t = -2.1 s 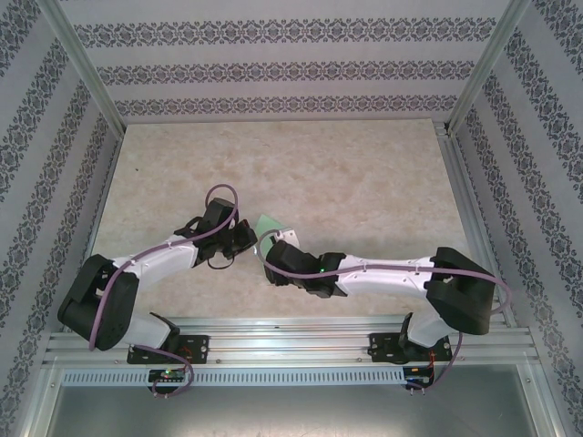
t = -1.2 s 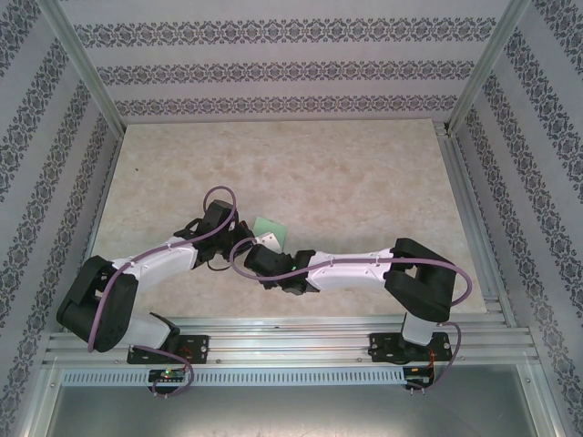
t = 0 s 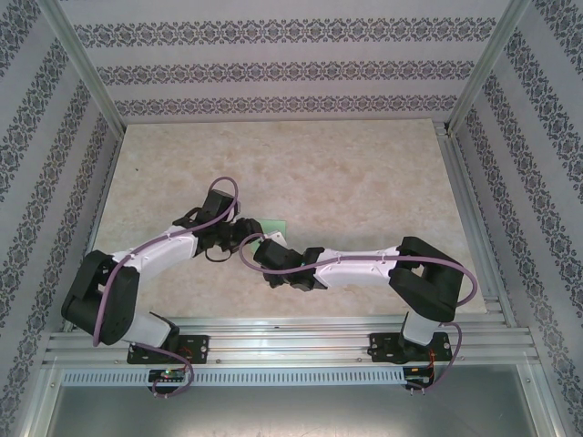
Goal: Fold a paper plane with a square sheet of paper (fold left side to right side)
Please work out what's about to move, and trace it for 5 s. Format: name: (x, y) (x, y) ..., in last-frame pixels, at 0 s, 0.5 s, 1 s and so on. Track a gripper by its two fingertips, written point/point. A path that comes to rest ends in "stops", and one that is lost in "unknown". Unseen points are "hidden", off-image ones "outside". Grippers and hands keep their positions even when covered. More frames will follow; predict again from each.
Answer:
robot's left gripper: (250, 242)/(261, 235) (241, 243)/(254, 234) (241, 245)/(254, 236) (246, 247)/(258, 239) (254, 247)/(259, 243) (256, 244)/(261, 241) (255, 244)/(259, 242) (260, 242)/(260, 242) stops
robot's right gripper: (270, 270)/(275, 268) (275, 262)/(279, 261) (277, 253)/(281, 252) (281, 257)/(283, 257) (282, 258)/(284, 258) (282, 258)/(284, 258) (281, 258)/(284, 258) (277, 249)/(287, 246) (269, 267)/(281, 262) (268, 266)/(280, 261) (273, 264)/(277, 263)

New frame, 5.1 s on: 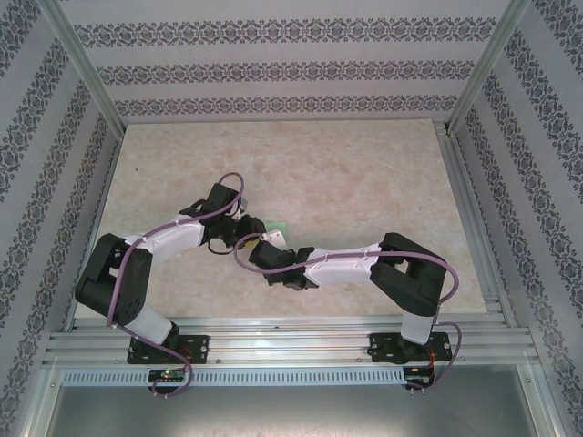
green paper sheet: (273, 246) (272, 250) (272, 252) (273, 253) (273, 253) (273, 253) (275, 254) (277, 255) (281, 256) stops
robot's left gripper: (257, 241)/(265, 236) (260, 208)/(264, 206) (282, 233)/(284, 233) (283, 236)/(283, 236) (283, 236)/(283, 236) (283, 236)/(283, 236) (283, 236)/(283, 236) (283, 236)/(283, 236) (251, 203)/(260, 201) (260, 252)/(261, 252) (275, 252)/(275, 252)
robot's right gripper: (273, 265)/(276, 264) (275, 271)/(278, 270) (275, 272)/(278, 271) (275, 270)/(280, 268) (268, 264)/(276, 262) (269, 261)/(271, 260) (279, 267)/(280, 267) (279, 264)/(279, 264) (281, 267)/(281, 267) (286, 267)/(286, 267) (286, 265)/(286, 265)

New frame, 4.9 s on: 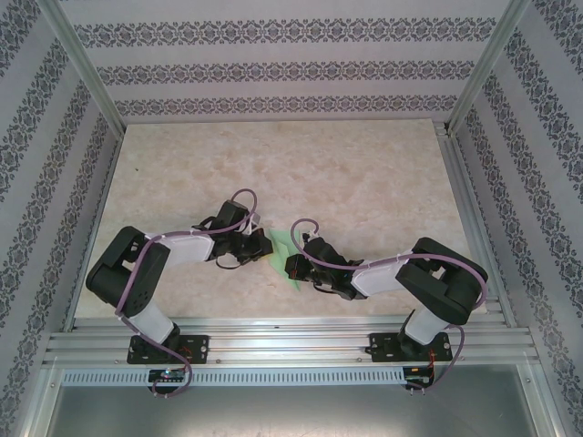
robot's left gripper: (273, 253)/(273, 253) (276, 254)/(276, 254) (277, 254)/(277, 254) (277, 253)/(277, 253) (277, 252)/(277, 252) (270, 251)/(273, 250) (280, 249)/(280, 249) (285, 253)/(285, 253) stops
robot's right gripper: (286, 265)/(286, 265) (286, 265)/(286, 265) (291, 261)/(291, 261) (285, 265)/(285, 265) (290, 258)/(290, 258) (291, 261)/(291, 261) (291, 263)/(291, 263) (290, 262)/(292, 263) (288, 257)/(299, 261) (286, 268)/(302, 269) (283, 269)/(298, 270)

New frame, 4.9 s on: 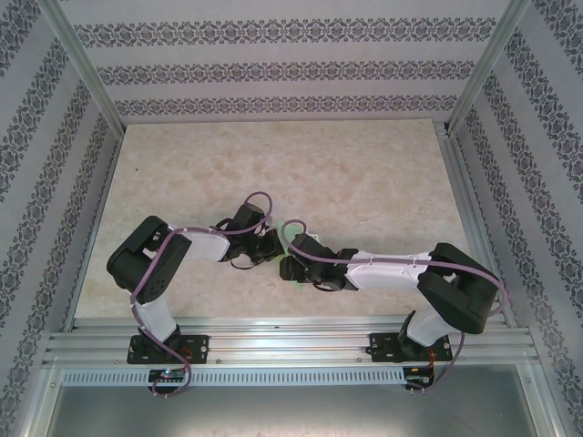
robot's right gripper: (284, 270)/(300, 271) (283, 269)/(295, 270) (290, 269)/(293, 270) (293, 269)/(293, 269) (291, 268)/(292, 268) (294, 269)/(294, 269) (293, 269)/(293, 269) (293, 269)/(293, 269) (293, 269)/(293, 269) (291, 265)/(295, 268) (307, 260)/(312, 263)

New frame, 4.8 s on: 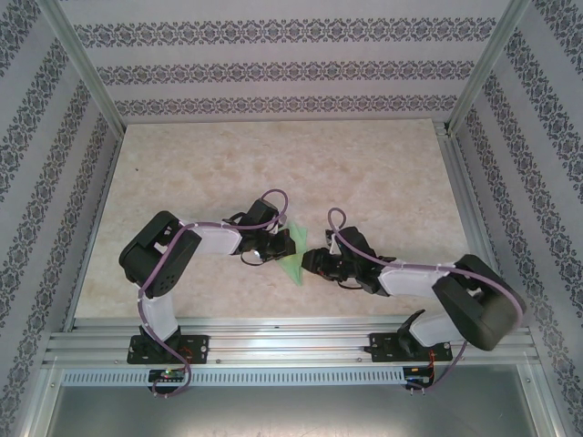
robot's left gripper: (295, 254)/(295, 254) (295, 253)/(295, 253) (295, 253)/(295, 253) (295, 253)/(295, 253) (295, 253)/(295, 253) (295, 253)/(295, 253) (295, 253)/(295, 253) (295, 253)/(295, 253) (281, 234)/(285, 233) (278, 233)/(291, 231) (279, 228)/(293, 224)
robot's right gripper: (300, 263)/(307, 267) (299, 263)/(306, 265) (311, 254)/(317, 258) (299, 255)/(303, 257) (288, 275)/(292, 276) (289, 275)/(293, 277) stops

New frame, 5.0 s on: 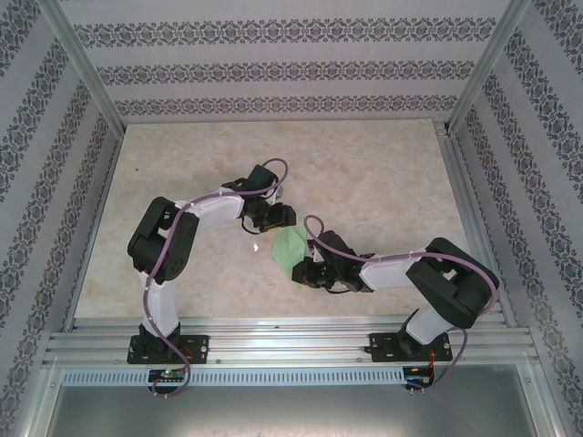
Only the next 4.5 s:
robot's left gripper: (279, 228)/(293, 224) (276, 230)/(286, 228) (272, 224)/(285, 221) (283, 247)/(293, 244) (296, 254)/(301, 252) stops

